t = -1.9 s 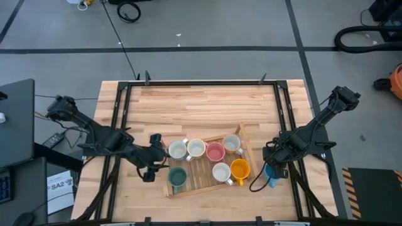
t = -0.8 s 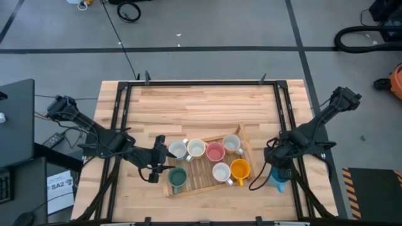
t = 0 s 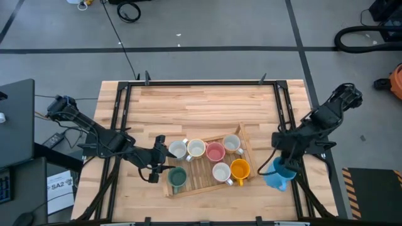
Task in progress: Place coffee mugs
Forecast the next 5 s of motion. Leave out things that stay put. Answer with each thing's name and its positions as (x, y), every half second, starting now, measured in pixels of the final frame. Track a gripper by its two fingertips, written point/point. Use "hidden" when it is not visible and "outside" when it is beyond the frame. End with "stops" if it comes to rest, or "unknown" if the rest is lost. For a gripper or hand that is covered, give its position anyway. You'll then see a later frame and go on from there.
blue mug: (280, 173) (254, 165) (230, 167) (209, 169) (204, 171) (200, 172) stops
robot's right gripper: (281, 165)/(281, 164) (257, 154)/(257, 154) (225, 153)/(225, 152) (208, 158)/(208, 157) (202, 159)/(202, 158) (199, 161)/(198, 160) (199, 163)/(198, 162) (199, 166)/(198, 165) stops

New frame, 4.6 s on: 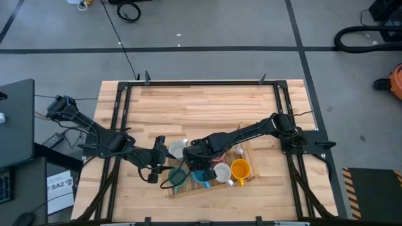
robot's right gripper: (199, 166)/(199, 165) (200, 168)/(198, 164) (200, 169)/(198, 163) (200, 169)/(198, 162) (201, 166)/(199, 160) (198, 163)/(195, 156) (214, 145)/(213, 136) (240, 127)/(240, 117) (254, 120)/(255, 111) (258, 123)/(259, 116) (261, 127)/(261, 120)

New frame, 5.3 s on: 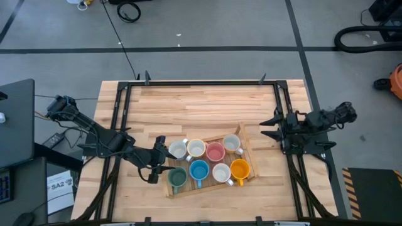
robot's left gripper: (177, 159)/(176, 167) (178, 159)/(176, 168) (186, 154)/(185, 163) (157, 126)/(156, 135) (143, 122)/(142, 131) (146, 122)/(147, 131) (153, 120)/(154, 128) (156, 126)/(156, 133) (156, 128)/(156, 136) stops
robot's right gripper: (260, 131)/(259, 124) (255, 127)/(255, 120) (251, 131)/(251, 124) stops

